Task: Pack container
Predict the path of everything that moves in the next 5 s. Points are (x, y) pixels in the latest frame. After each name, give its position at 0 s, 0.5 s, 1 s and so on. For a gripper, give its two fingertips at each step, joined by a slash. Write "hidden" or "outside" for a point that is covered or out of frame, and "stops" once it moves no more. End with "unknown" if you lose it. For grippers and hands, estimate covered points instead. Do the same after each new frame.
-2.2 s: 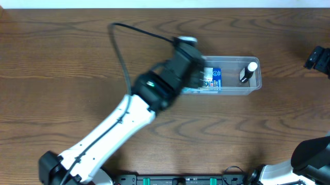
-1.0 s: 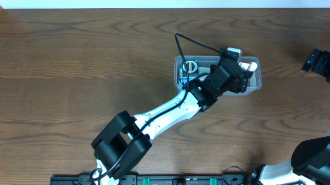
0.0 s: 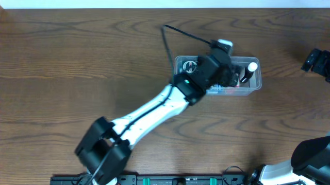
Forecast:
robot's left gripper: (213, 59)/(238, 66) (242, 76)/(243, 77) (192, 60)/(199, 63) (93, 48)/(122, 45) (83, 53)/(112, 49) stops
robot's right gripper: (306, 66)/outside (305, 67)/outside (279, 60)/(302, 69) (236, 67)/(236, 67) (235, 76)/(235, 76) (230, 78)/(230, 78) (238, 85)/(238, 85) (242, 82)/(242, 82) (247, 67)/(250, 67) (267, 119)/(307, 113) (274, 160)/(315, 152)

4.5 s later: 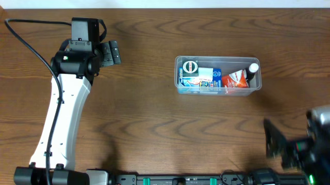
robot's left gripper: (83, 54)/(112, 50) (83, 54)/(112, 50) (83, 54)/(112, 50) (83, 54)/(112, 50) (83, 54)/(112, 50) (83, 54)/(112, 50) (83, 54)/(112, 50) (76, 85)/(106, 79) (83, 105)/(111, 101) (87, 103)/(115, 102) (87, 105)/(114, 103)
robot's right gripper: (267, 119)/(307, 113) (274, 160)/(315, 152) (253, 123)/(289, 114) (230, 107)/(258, 98) stops

